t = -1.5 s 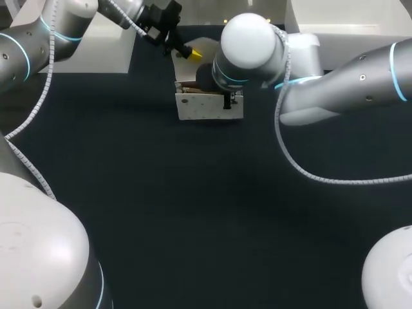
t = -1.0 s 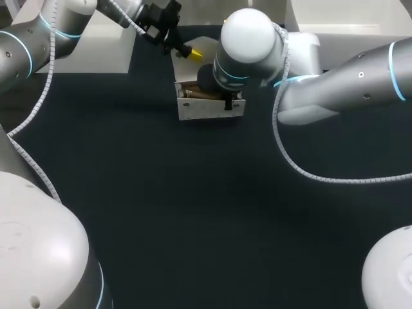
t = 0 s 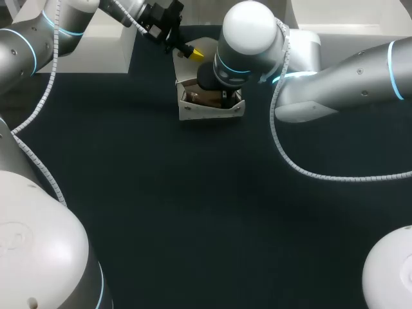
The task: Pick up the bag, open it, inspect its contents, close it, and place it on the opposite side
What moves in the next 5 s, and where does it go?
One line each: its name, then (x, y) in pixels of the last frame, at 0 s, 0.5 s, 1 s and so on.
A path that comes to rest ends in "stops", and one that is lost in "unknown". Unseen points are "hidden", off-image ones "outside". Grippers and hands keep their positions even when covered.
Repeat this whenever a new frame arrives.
white handbag: (209, 84) (208, 86) (207, 87) (206, 89) (207, 90) (207, 92) (206, 92) (204, 93) (203, 93) stops
robot's left gripper: (198, 53) (198, 53) (198, 53) (197, 53) (199, 54) (200, 63) (199, 65) (197, 65) (199, 67) (198, 69) (197, 70)
robot's right gripper: (225, 88) (225, 87) (225, 83) (229, 68) (234, 77) (229, 90) (232, 87) (226, 107) (224, 109) stops

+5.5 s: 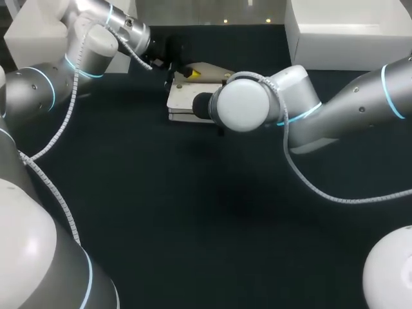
white handbag: (200, 96) (200, 99) (200, 102) (200, 103) (201, 105) stops
robot's left gripper: (197, 71) (195, 75) (194, 83) (191, 77) (191, 87) (189, 95) (190, 92) (189, 95) (191, 94) (193, 91) (190, 95)

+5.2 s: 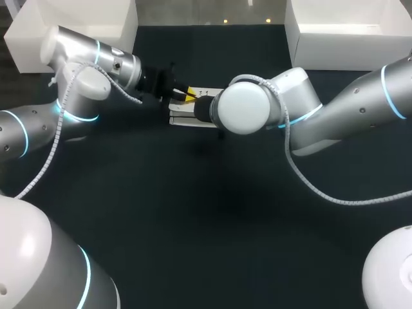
robot's left gripper: (192, 95) (191, 91) (192, 94) (189, 93) (190, 90) (183, 81) (167, 74) (163, 72) (163, 69) (161, 70) (162, 73)
robot's right gripper: (221, 111) (221, 110) (221, 111) (220, 110) (221, 110) (222, 106) (229, 88) (231, 81) (235, 77) (249, 73) (251, 79)

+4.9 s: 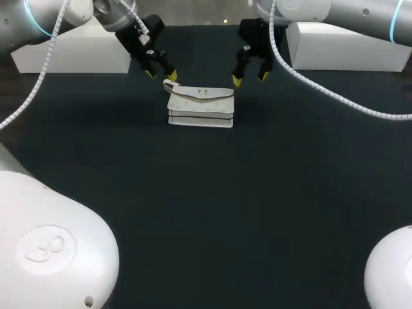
robot's left gripper: (163, 73) (162, 78) (161, 87) (163, 90) (169, 92) (171, 91) (173, 91) (173, 93) (173, 95) stops
robot's right gripper: (251, 79) (251, 75) (248, 80) (245, 87) (239, 91) (236, 92) (232, 94) (231, 97) (233, 99) (232, 99) (238, 96)

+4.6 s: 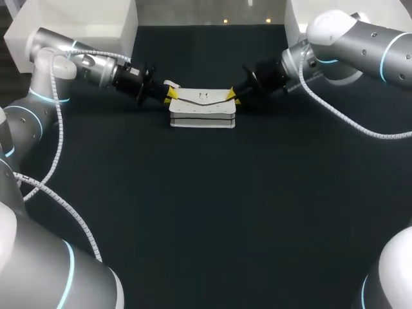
white handbag: (203, 108) (203, 108) (203, 108) (201, 107) (191, 107) (181, 106) (165, 104) (135, 97) (116, 95) (100, 94) (85, 93)
robot's left gripper: (173, 97) (168, 95) (171, 100) (170, 105) (160, 102) (141, 98) (134, 96) (103, 91) (83, 90) (65, 87) (51, 85)
robot's right gripper: (232, 100) (240, 96) (254, 94) (259, 93) (275, 89) (279, 87) (291, 84) (296, 79) stops

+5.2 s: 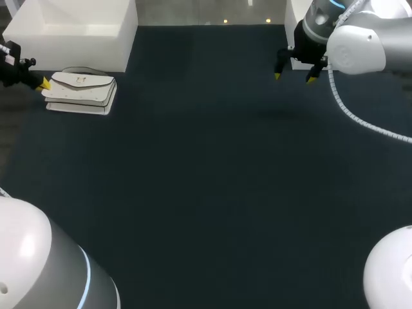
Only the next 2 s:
white handbag: (80, 92) (71, 91) stops
robot's left gripper: (45, 85) (36, 86) (36, 83) (34, 86) (29, 80)

